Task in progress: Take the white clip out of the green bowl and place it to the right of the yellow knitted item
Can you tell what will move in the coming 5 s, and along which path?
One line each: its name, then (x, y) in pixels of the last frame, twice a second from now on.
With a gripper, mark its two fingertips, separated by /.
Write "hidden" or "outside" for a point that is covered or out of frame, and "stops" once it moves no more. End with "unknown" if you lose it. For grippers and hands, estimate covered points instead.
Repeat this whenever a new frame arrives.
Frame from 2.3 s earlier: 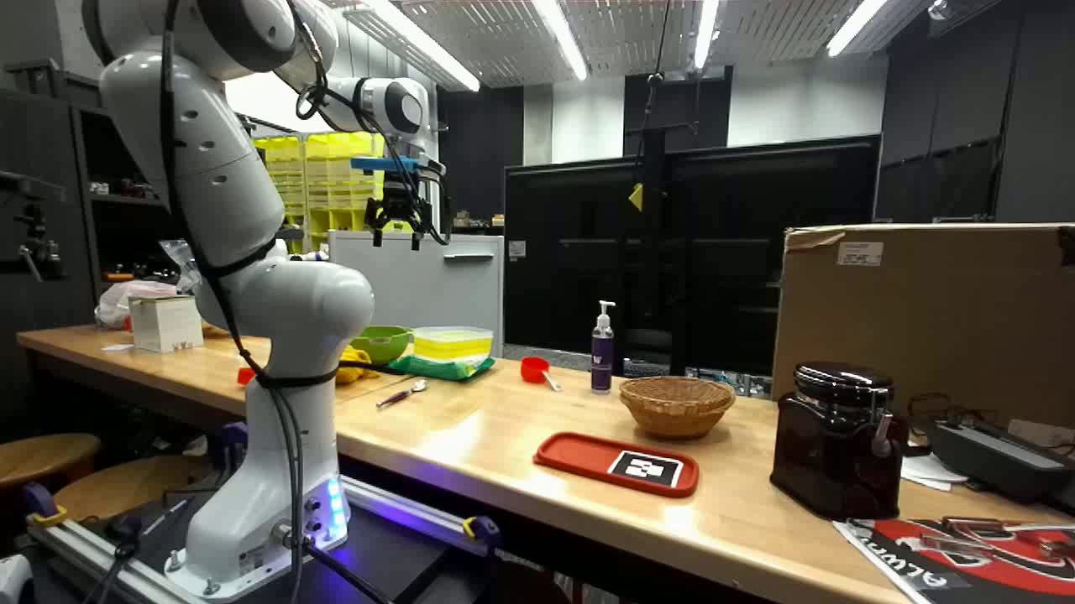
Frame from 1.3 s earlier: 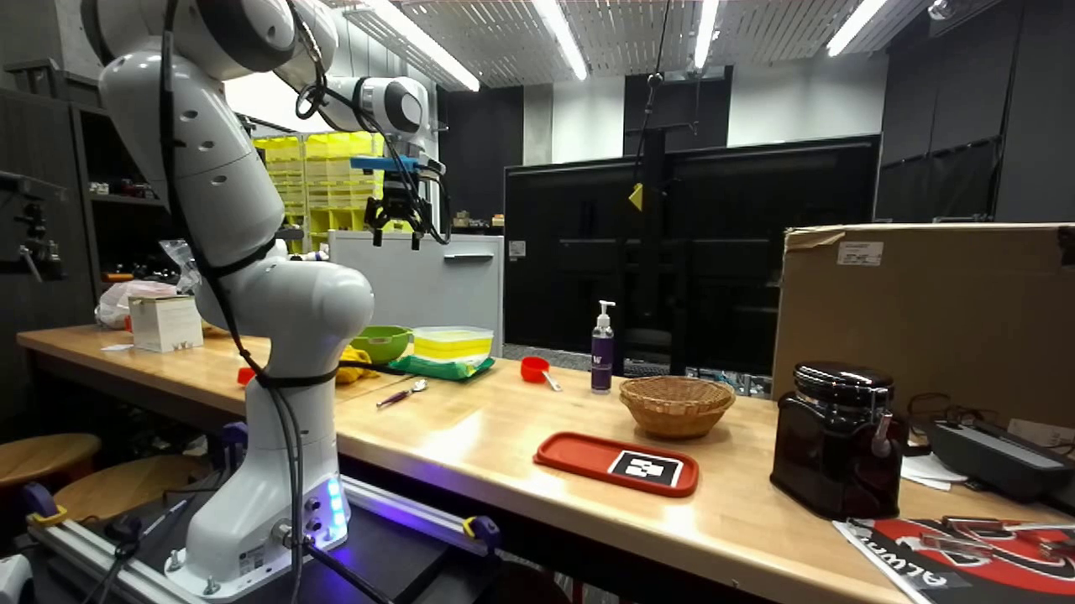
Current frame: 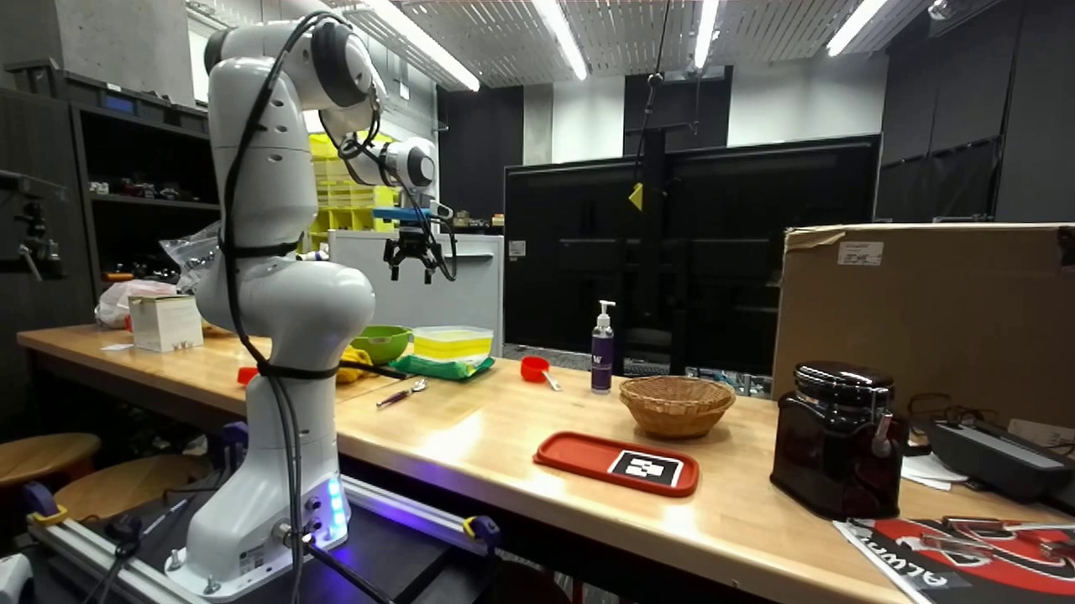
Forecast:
gripper: (427, 284)/(397, 281) (421, 291)/(395, 289) (422, 290)/(397, 289) (425, 298)/(401, 297) (405, 305)/(385, 304) (383, 312)/(367, 309) (376, 325)/(361, 321) (378, 328)/(364, 324) (383, 331)/(369, 328) (388, 340)/(374, 336) (386, 348)/(371, 342)

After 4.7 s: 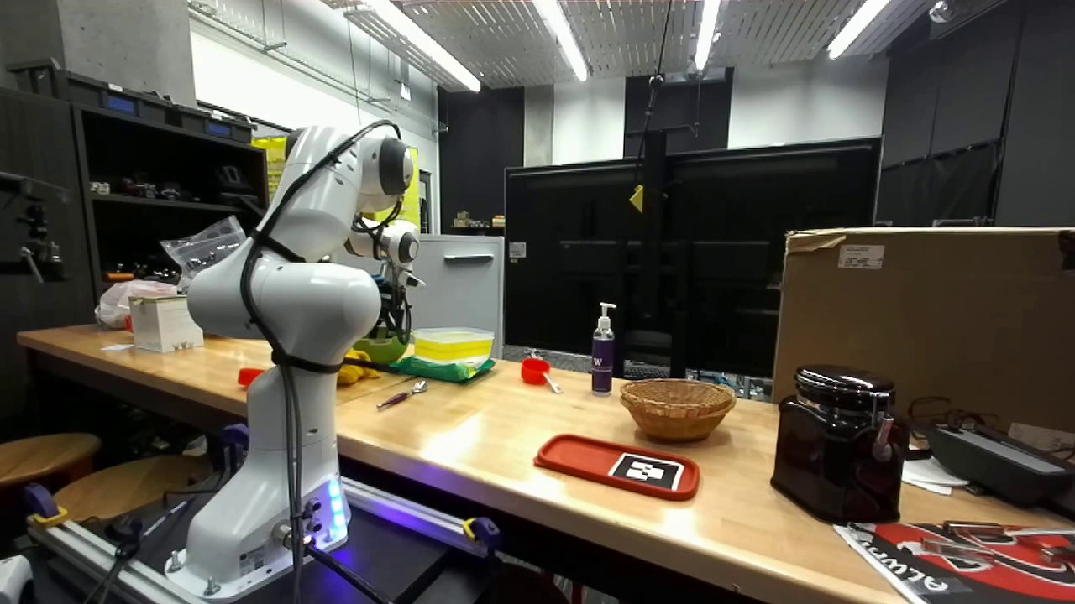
white clip: hidden hidden hidden hidden hidden hidden (395, 337) (395, 328) (395, 314) (393, 300) (392, 292)
gripper: (388, 342)/(374, 338) (385, 349)/(371, 344) (382, 352)/(372, 348) (381, 346)/(375, 343) (381, 341)/(377, 339) (382, 339)/(380, 338) (387, 334)/(386, 334) (391, 319)/(389, 319) (391, 305)/(389, 304) (390, 288)/(388, 288) (389, 281)/(387, 281)

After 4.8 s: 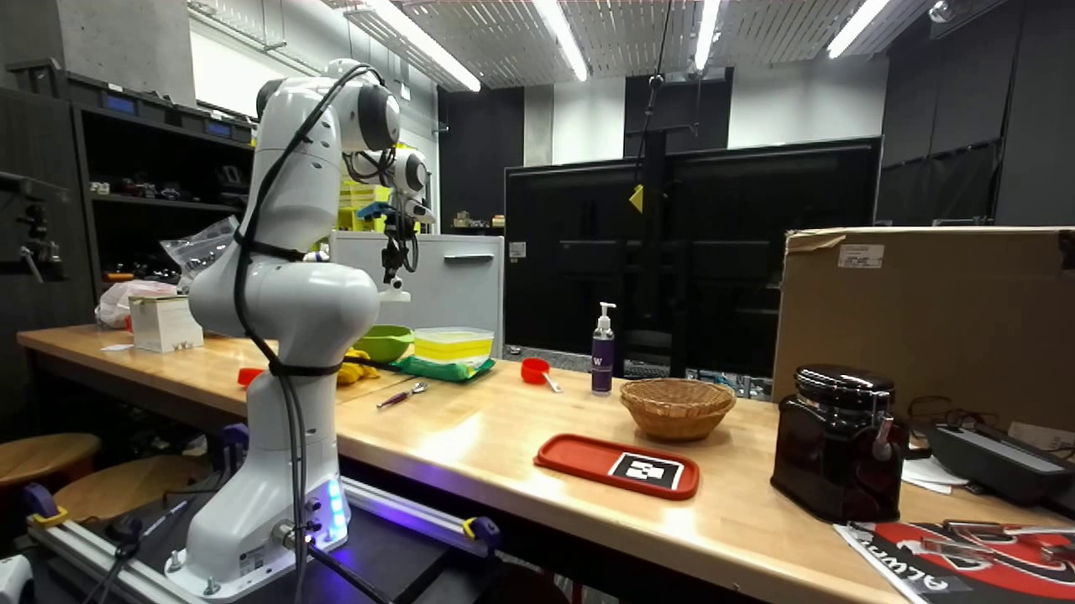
white clip: (393, 292) (390, 292) (381, 315) (372, 340) (359, 361) (358, 372) (361, 379) stops
gripper: (389, 283)/(388, 283) (386, 282)/(385, 282) (379, 299)/(378, 299) (369, 329)/(368, 328) (354, 354)/(355, 352) (356, 358)/(357, 356) (355, 367)/(355, 365) (355, 374)/(355, 368) (362, 375)/(355, 366) (379, 332)/(365, 333) (411, 291)/(392, 297)

